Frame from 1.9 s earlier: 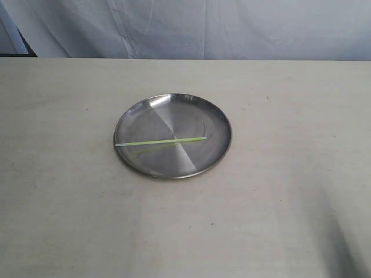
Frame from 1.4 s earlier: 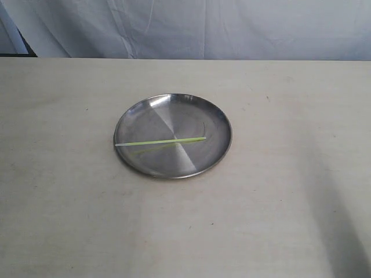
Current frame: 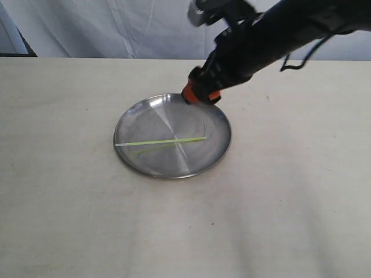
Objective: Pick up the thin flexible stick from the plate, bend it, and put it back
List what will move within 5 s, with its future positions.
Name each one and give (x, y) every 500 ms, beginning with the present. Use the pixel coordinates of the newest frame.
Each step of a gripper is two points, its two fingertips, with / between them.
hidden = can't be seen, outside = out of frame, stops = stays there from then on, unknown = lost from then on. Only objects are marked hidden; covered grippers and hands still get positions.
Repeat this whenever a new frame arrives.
thin green glow stick: (161, 141) (161, 141) (161, 141) (161, 141) (161, 141) (161, 140) (161, 137) (144, 123) (130, 117) (125, 117) (105, 110)
robot's left gripper: outside outside outside outside outside outside outside outside outside outside (41, 145)/(45, 136)
robot's right gripper: (184, 101)/(210, 76) (187, 138)/(203, 111) (151, 143)/(170, 123) (133, 150)/(142, 120) (132, 160)/(142, 130) (131, 156)/(139, 137) (133, 140)/(133, 138) (103, 86)/(105, 85) (102, 84)/(105, 84) (93, 66)/(96, 66) (70, 61)/(73, 62)

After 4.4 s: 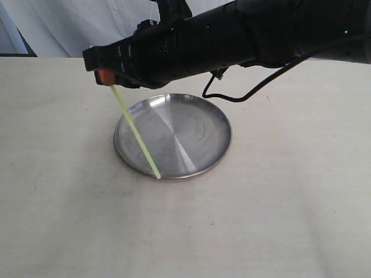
thin green glow stick: (129, 118) (109, 111) (90, 104) (70, 97) (72, 97) (84, 111) (89, 111) (107, 90) (115, 79) (118, 75) (121, 76)
robot's left gripper: outside (15, 139)/(16, 135) (79, 141)/(95, 125) (101, 139)/(115, 126) (108, 138)/(109, 137) (112, 157)/(113, 157) (111, 154)/(113, 154) (129, 132)/(131, 131) (138, 114)/(139, 115) (139, 105)/(140, 106) (137, 101)/(138, 102)
robot's right gripper: (99, 74)/(102, 74) (74, 59)/(77, 59) (63, 57)/(66, 58) (39, 43)/(42, 45) (43, 42)/(46, 43) (26, 37)/(63, 49) (55, 43)/(57, 43) (74, 22)/(75, 23) (86, 10)/(88, 11) (99, 29)/(100, 30) (108, 45)/(109, 45)

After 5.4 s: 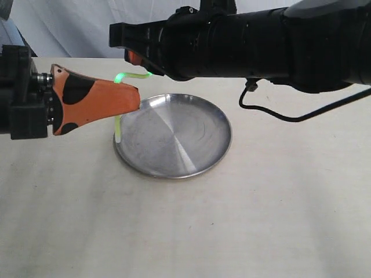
thin green glow stick: (126, 80) (131, 76) (133, 72) (130, 66) (135, 80) (145, 85) (153, 93) (160, 103) (165, 112) stops
robot's left gripper: (136, 95)/(137, 96) (133, 80)/(134, 80) (126, 59)/(127, 59) (119, 53)/(121, 53) (125, 62)/(127, 62) (140, 66)/(141, 66) (158, 88)/(159, 88) (161, 96)/(162, 96) (163, 100)/(164, 101) stops
robot's right gripper: (125, 56)/(126, 56) (135, 71)/(136, 71) (138, 73)/(139, 73) (131, 79)/(132, 79) (121, 100)/(122, 100) (131, 102)/(132, 102) (148, 121)/(149, 120) (157, 129)/(158, 128) (158, 129)/(158, 127) (158, 127)/(158, 125) (159, 121)/(158, 120)

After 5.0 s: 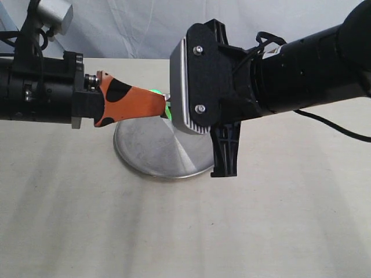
thin green glow stick: (166, 109) (168, 109) (168, 108) (165, 111) (164, 125) (162, 134) (160, 131) (159, 125) (156, 123) (174, 157) (197, 199)
robot's left gripper: (163, 100)/(164, 101) (163, 100)/(164, 100) (162, 99)/(163, 99) (162, 100)/(163, 100) (154, 128)/(155, 129) (154, 129)/(155, 131) (152, 133)/(153, 134) (152, 122)/(153, 123) (148, 115)/(149, 115) (122, 95)/(133, 93) (90, 75)/(118, 69)
robot's right gripper: (159, 121)/(159, 120) (163, 120)/(163, 118) (167, 117)/(167, 115) (169, 114)/(169, 113) (155, 137)/(154, 136) (155, 140)/(154, 139) (152, 145)/(151, 143) (154, 138)/(153, 137) (154, 134)/(154, 133) (156, 178)/(156, 177) (157, 185)/(156, 183)

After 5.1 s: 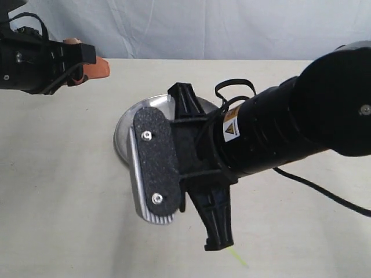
thin green glow stick: (201, 207) (181, 177) (176, 134) (164, 119) (166, 136) stops
robot's left gripper: (81, 76)/(110, 69) (77, 82)/(78, 82) (76, 79)/(76, 79) (74, 76)/(75, 76) (74, 76)/(75, 76) (74, 81)/(74, 81) (49, 96)/(49, 97) (47, 126)/(47, 126) stops
robot's right gripper: (154, 180)/(153, 178) (154, 117)/(155, 116) (180, 92)/(181, 92) (189, 88)/(190, 89) (179, 87)/(202, 89) (221, 69)/(221, 69) (285, 111)/(285, 111) (297, 145)/(297, 145) outside outside outside

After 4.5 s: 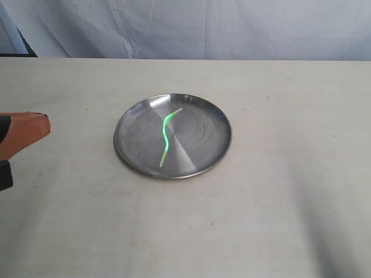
robot's left gripper: (47, 126)/(47, 126) (47, 126)/(47, 126) (47, 126)/(47, 126) (44, 126)/(44, 126) outside outside outside stops

